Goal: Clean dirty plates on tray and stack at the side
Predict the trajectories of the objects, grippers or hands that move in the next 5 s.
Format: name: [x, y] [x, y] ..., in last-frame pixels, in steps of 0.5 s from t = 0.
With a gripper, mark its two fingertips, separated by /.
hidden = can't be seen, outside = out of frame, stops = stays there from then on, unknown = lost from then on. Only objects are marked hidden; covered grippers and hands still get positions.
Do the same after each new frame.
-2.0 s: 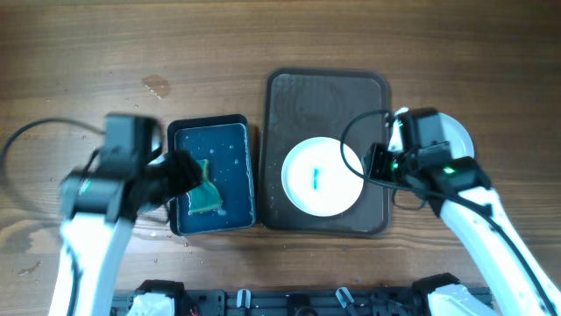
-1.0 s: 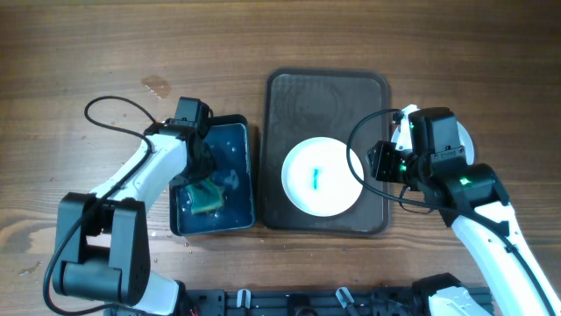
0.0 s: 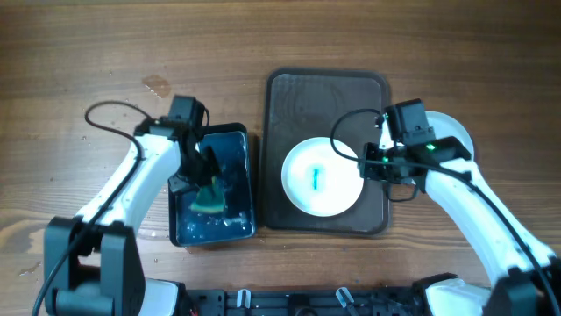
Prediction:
white plate: [322, 176] [318, 166] [317, 165] [314, 165] [313, 169] [312, 170] [313, 172] [307, 173] [247, 172] [220, 159] [212, 155]
green sponge: [209, 190] [258, 151] [302, 158] [301, 162] [306, 167] [273, 162] [216, 165] [201, 193] stops
robot's left gripper: [206, 182]/[206, 182] [247, 137]/[248, 137] [322, 154]/[322, 154] [304, 150]/[304, 150] [323, 172]/[324, 172] [282, 156]/[282, 156] [200, 156]/[200, 156] [179, 179]/[215, 161] [91, 182]/[127, 143] stops
robot's right gripper: [359, 165]/[373, 168] [354, 169]/[354, 169] [355, 172]/[355, 172] [352, 176]/[353, 176] [352, 176]/[352, 176] [350, 177]/[350, 177] [350, 170]/[351, 170] [363, 182]/[363, 182] [288, 155]/[288, 155] [254, 150]/[254, 150] [240, 151]/[240, 151]

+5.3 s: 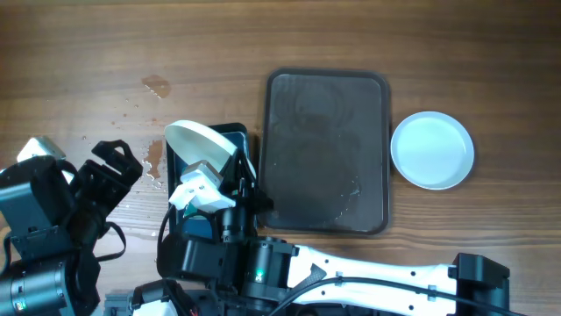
white plate: [209, 154] [210, 154] [210, 153] [212, 150] [270, 131] [413, 111] [431, 148] stops
robot's right gripper: [238, 151]/[238, 151] [238, 151]/[239, 150] [236, 152]/[236, 151] [242, 142]/[242, 142] [288, 110]/[288, 109] [464, 155]/[464, 155] [448, 131]/[462, 142] [342, 178]/[359, 173] [338, 177]/[359, 174] [335, 177]/[362, 174] [331, 176]/[365, 171]

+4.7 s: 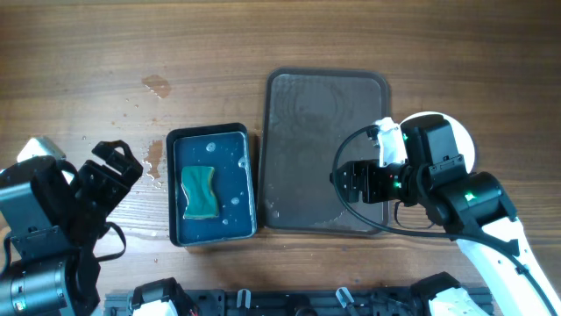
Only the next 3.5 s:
robot's left gripper: [88, 185]/[123, 145] [88, 185]/[123, 145] [88, 185]/[123, 145] [88, 185]/[123, 145] [88, 185]/[123, 145] [88, 185]/[125, 146] [118, 168]/[162, 160] [164, 166]/[203, 168]
robot's right gripper: [332, 177]/[364, 173] [329, 176]/[366, 171] [331, 172]/[368, 157] [376, 186]/[425, 158] [366, 179]/[412, 156] stops

